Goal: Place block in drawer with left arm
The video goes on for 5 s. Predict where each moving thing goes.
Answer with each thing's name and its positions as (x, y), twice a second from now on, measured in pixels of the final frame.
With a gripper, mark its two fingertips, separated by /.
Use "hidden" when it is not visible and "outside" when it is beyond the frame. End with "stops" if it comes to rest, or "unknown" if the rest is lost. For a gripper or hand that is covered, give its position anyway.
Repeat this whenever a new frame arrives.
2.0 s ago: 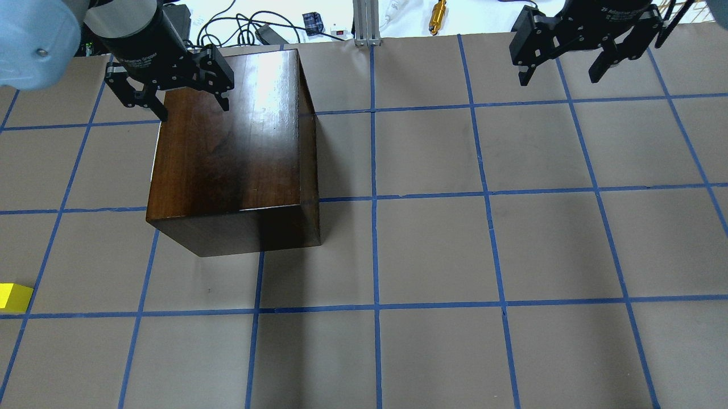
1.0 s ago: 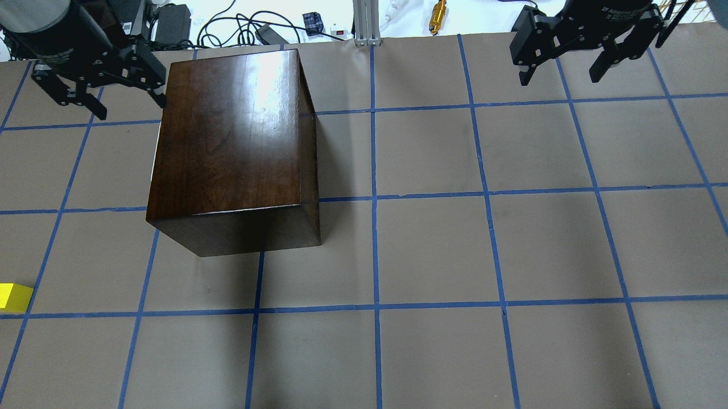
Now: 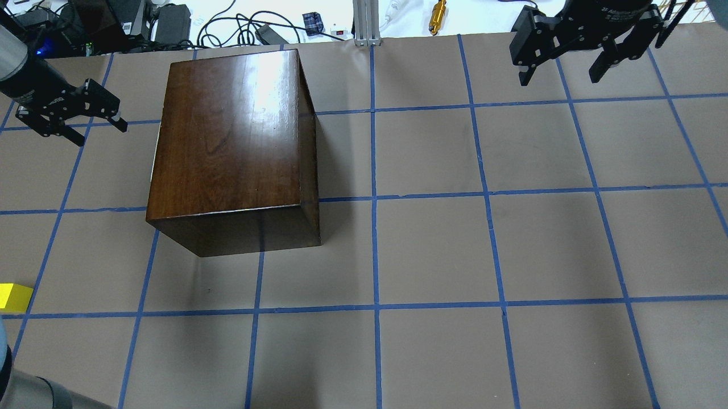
wooden drawer: (224, 153) (224, 153) (224, 153) (224, 153) (224, 153) (223, 153) (222, 153) (215, 154) (200, 155) (182, 156) (172, 157)
left gripper: (82, 144)/(125, 130) (107, 154)/(145, 140) (119, 160)/(155, 145) (128, 164)/(160, 148) (133, 167)/(162, 151) (132, 169)/(161, 152) (129, 171)/(158, 153) (121, 173)/(150, 154) (106, 175)/(135, 156) (85, 179)/(114, 159) (73, 182)/(104, 162)

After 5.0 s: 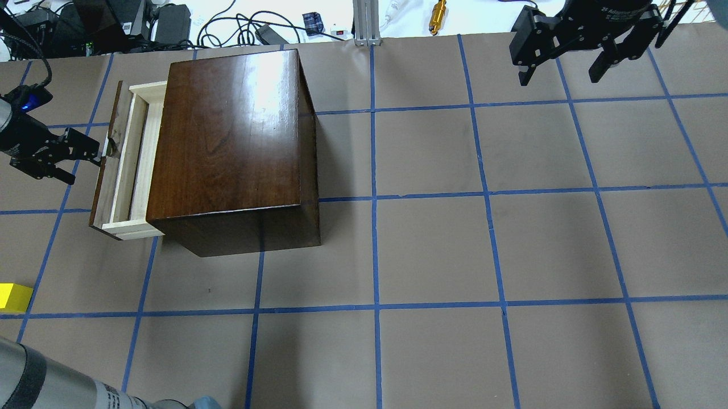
left gripper: (73, 182)/(104, 162) (45, 189)/(76, 170) (18, 197)/(49, 178) (1, 227)/(12, 205) outside outside (0, 311)/(6, 267) (0, 315)/(8, 271) (5, 318)/(15, 274) (12, 311)/(21, 280) (11, 307)/(19, 277)

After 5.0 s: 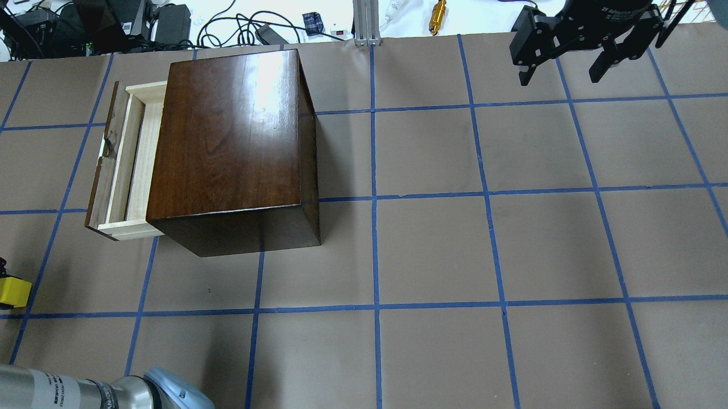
yellow block: (13, 292) (4, 258) (7, 198) (69, 142) (114, 125) (129, 130) (134, 138) (138, 146) (139, 151) stops
left gripper: (11, 307)/(19, 277) outside (9, 190)/(7, 158) (71, 158)/(65, 126) (117, 140)/(109, 109) (130, 144)/(124, 114) (135, 152)/(129, 121) (140, 160)/(135, 128) (135, 162)/(135, 126) (130, 159)/(135, 121) (131, 134)/(140, 114)

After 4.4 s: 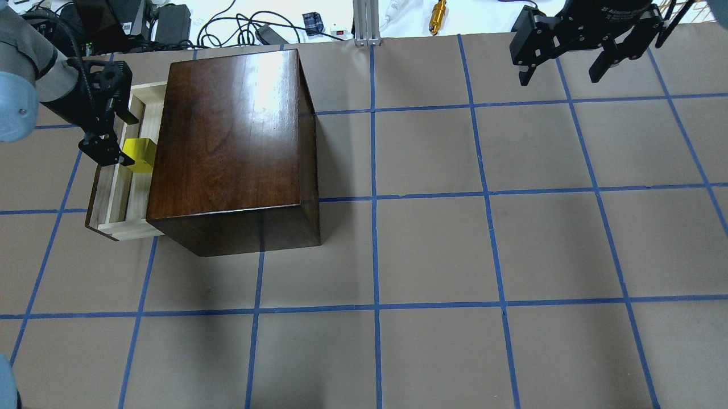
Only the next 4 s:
left gripper: (130, 162)/(134, 122) (131, 137)/(139, 115) (131, 112)/(144, 109) (120, 93)/(162, 102) (140, 101)/(200, 105) (157, 114)/(222, 111) (156, 122)/(223, 117) (153, 118)/(220, 119) (150, 118)/(217, 120)

